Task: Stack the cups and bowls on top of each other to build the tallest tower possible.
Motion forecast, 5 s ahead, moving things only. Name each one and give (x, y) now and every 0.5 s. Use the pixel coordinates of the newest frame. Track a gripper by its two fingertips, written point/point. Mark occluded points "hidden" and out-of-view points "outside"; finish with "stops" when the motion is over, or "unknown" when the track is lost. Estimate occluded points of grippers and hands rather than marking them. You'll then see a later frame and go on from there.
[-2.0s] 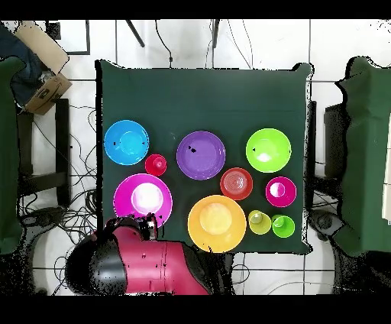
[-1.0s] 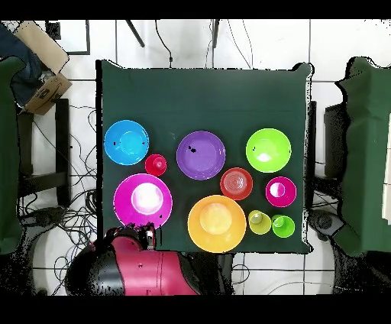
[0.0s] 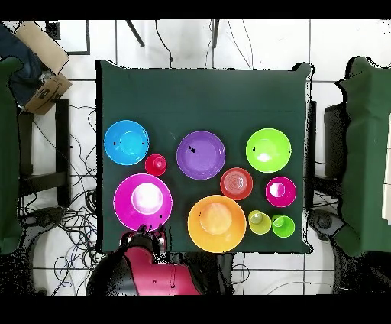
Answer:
gripper: (147, 224)/(160, 224) (147, 227)/(160, 227) (147, 228)/(160, 228) (147, 228)/(160, 228) (142, 227)/(156, 226) (134, 230)/(147, 229) (128, 228)/(140, 228) (128, 227)/(140, 228) (129, 226)/(141, 227) (127, 226)/(140, 227) (123, 229)/(136, 230)

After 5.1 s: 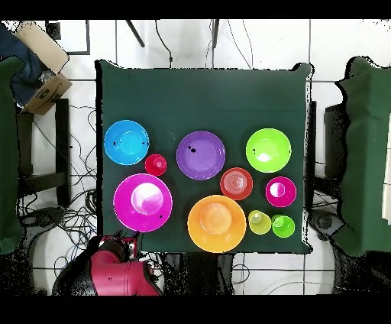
gripper: (123, 230)/(136, 231) (127, 230)/(139, 232) (128, 230)/(140, 232) (127, 231)/(140, 232) (127, 231)/(140, 233) (131, 228)/(143, 230) (131, 228)/(143, 229) (140, 218)/(152, 220) (170, 210)/(182, 213) (193, 194)/(205, 197) (196, 192)/(208, 195)

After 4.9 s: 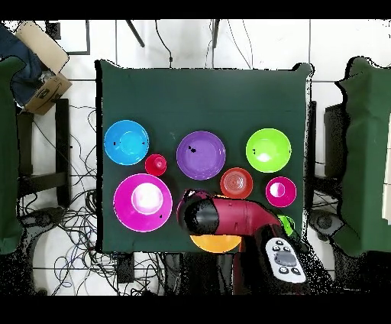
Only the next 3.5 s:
gripper: (197, 192)/(209, 195) (191, 188)/(203, 191) (183, 187)/(195, 188) (178, 191)/(190, 191) (181, 193)/(192, 193) (188, 188)/(199, 189) (190, 185)/(202, 185) (191, 180)/(203, 181)

